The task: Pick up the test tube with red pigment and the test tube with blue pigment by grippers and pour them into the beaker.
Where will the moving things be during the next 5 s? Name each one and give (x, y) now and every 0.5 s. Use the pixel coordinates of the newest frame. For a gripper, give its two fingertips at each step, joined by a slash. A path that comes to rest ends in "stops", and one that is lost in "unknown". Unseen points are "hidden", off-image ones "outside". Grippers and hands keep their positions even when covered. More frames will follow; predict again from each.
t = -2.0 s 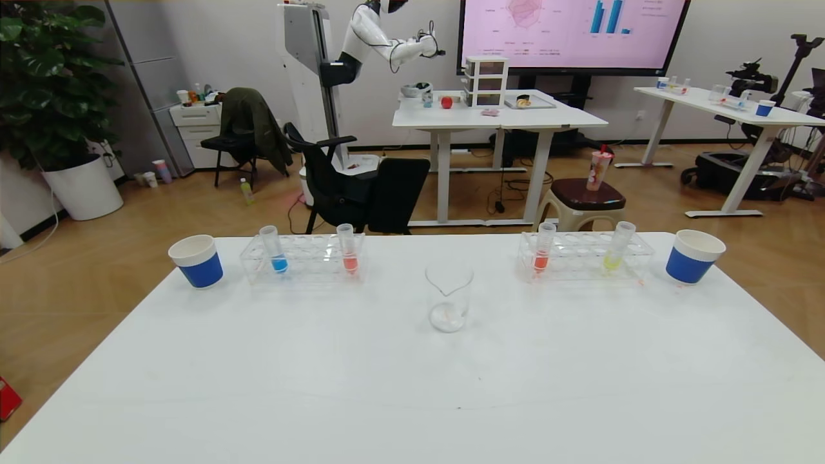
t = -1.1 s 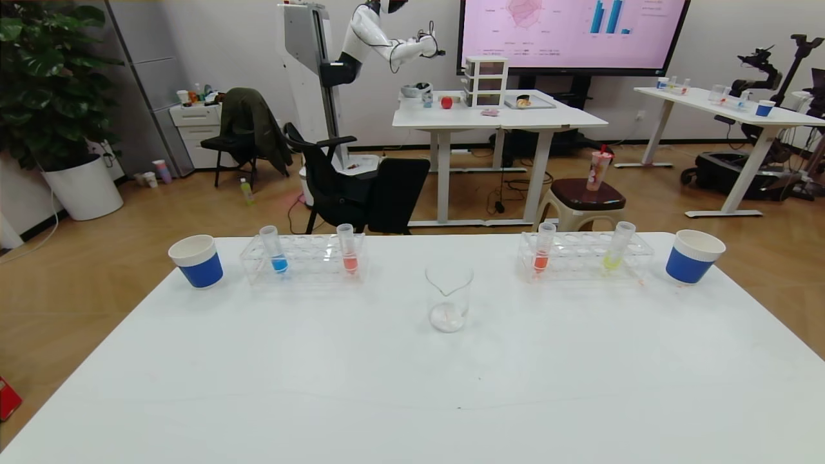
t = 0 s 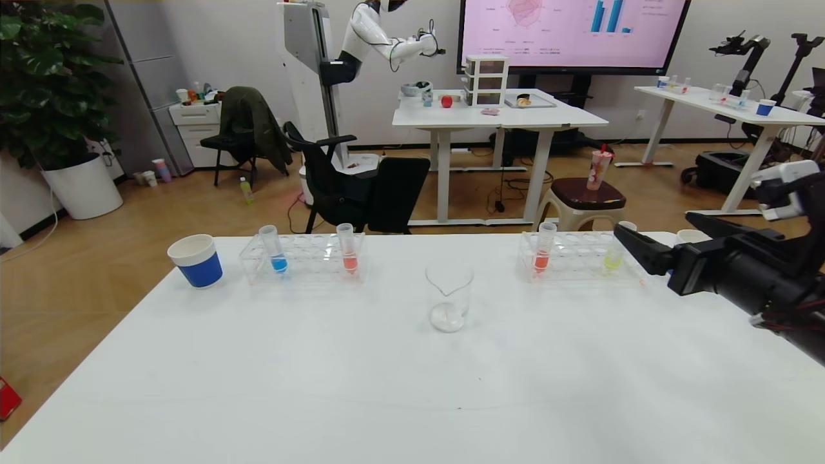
test tube with red pigment: (544, 249) (544, 249) (544, 249) (544, 249) (547, 244) (548, 223) (533, 196) (504, 193) (490, 208) (480, 217) (473, 223)
robot's right gripper: (625, 221)/(691, 213) (562, 229)/(618, 223) (533, 227)/(582, 224) (523, 231)/(566, 227) (539, 226)/(551, 225) (548, 201)/(560, 200) (533, 169)/(545, 166) (489, 176)/(499, 164) (475, 206)/(483, 191) (465, 216)/(471, 201) (458, 225)/(460, 211)

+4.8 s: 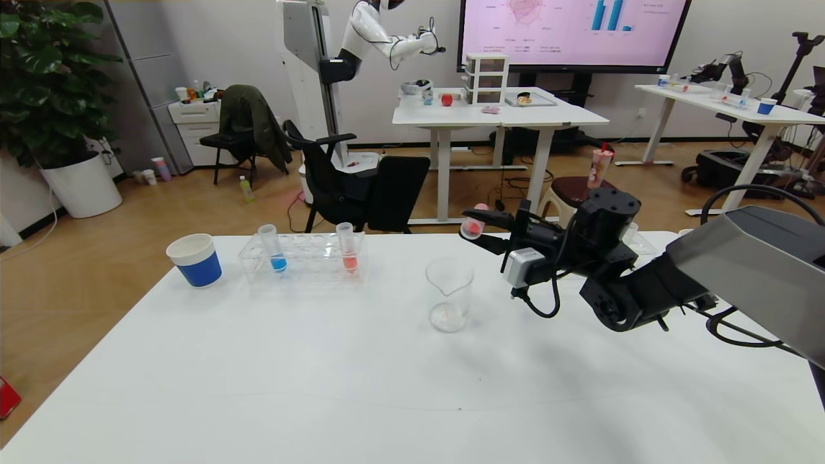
test tube with red pigment: (474, 222) (472, 224) (469, 225) (468, 221) (479, 196) (509, 168) (561, 167) (598, 194) (670, 183) (725, 190) (720, 209)
robot's right gripper: (461, 223)/(465, 209) (455, 226)/(457, 213) (454, 232)/(456, 220) (454, 229)/(454, 219) (446, 222)/(447, 212) (493, 149)/(503, 134) (556, 151)/(570, 148) (579, 172)/(593, 170) (667, 150)/(682, 150) (731, 167)/(747, 168) (717, 183)/(732, 184)

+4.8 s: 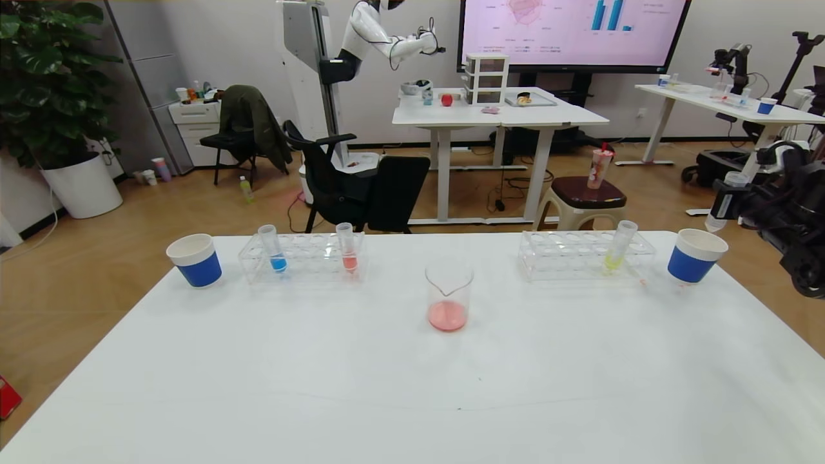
test tube with red pigment: (724, 202) (714, 218) (704, 234) (700, 244) (698, 254) stops
robot's right gripper: (722, 178)/(738, 179) (706, 202)/(721, 203) (701, 212)/(716, 213) (677, 206)/(733, 211) (627, 159)/(680, 161) (656, 102)/(721, 104) outside outside outside outside outside

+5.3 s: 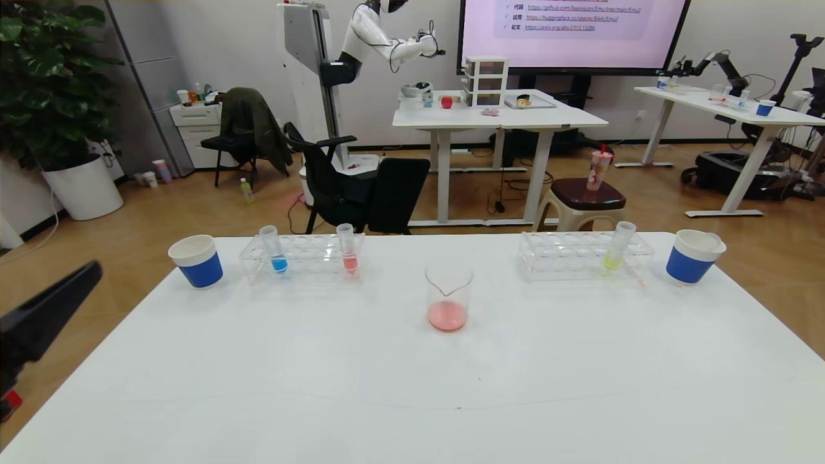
test tube with blue pigment: (275, 251) (275, 251) (275, 251) (275, 251) (275, 251) (276, 251) (275, 248) (276, 214) (312, 181) (370, 173) (412, 188)
robot's left gripper: (5, 272)/(105, 280) (177, 218)/(243, 220) (234, 245)/(286, 244) (248, 234)/(296, 233) (254, 228)/(301, 227) (268, 228)/(296, 227) (276, 228)/(289, 227) (272, 193)/(285, 192) (305, 151)/(320, 153) (388, 134)/(402, 143) (434, 160)/(444, 175)

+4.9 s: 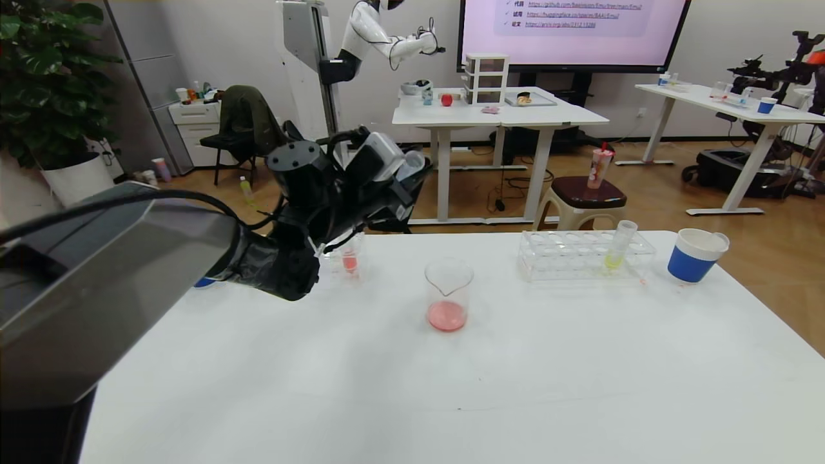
test tube with blue pigment: (406, 183) (427, 202) (434, 213) (434, 216) (433, 219) (433, 221) (434, 221) (434, 212) (427, 189) (401, 191) (378, 205)
robot's left gripper: (424, 147)/(436, 161) (455, 179)/(461, 196) (464, 199)/(467, 216) (464, 206)/(466, 221) (461, 214)/(462, 228) (461, 218)/(461, 231) (462, 221)/(461, 232) (464, 224)/(463, 235) (450, 162)/(458, 177) (393, 149)/(408, 155) (390, 191)/(405, 191)

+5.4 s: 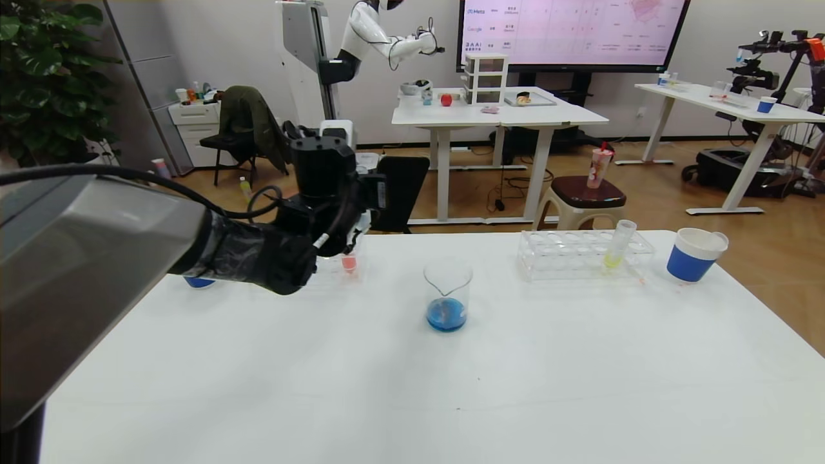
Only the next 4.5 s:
test tube with blue pigment: (360, 202) (244, 193) (186, 206) (187, 221) (193, 237) (195, 250) stops
robot's left gripper: (358, 174)/(374, 174) (234, 167)/(250, 165) (181, 178)/(198, 175) (175, 195)/(190, 192) (187, 217)/(201, 214) (168, 220)/(219, 209) (220, 181)/(272, 175) (205, 134)/(269, 135) (70, 115)/(170, 122) outside

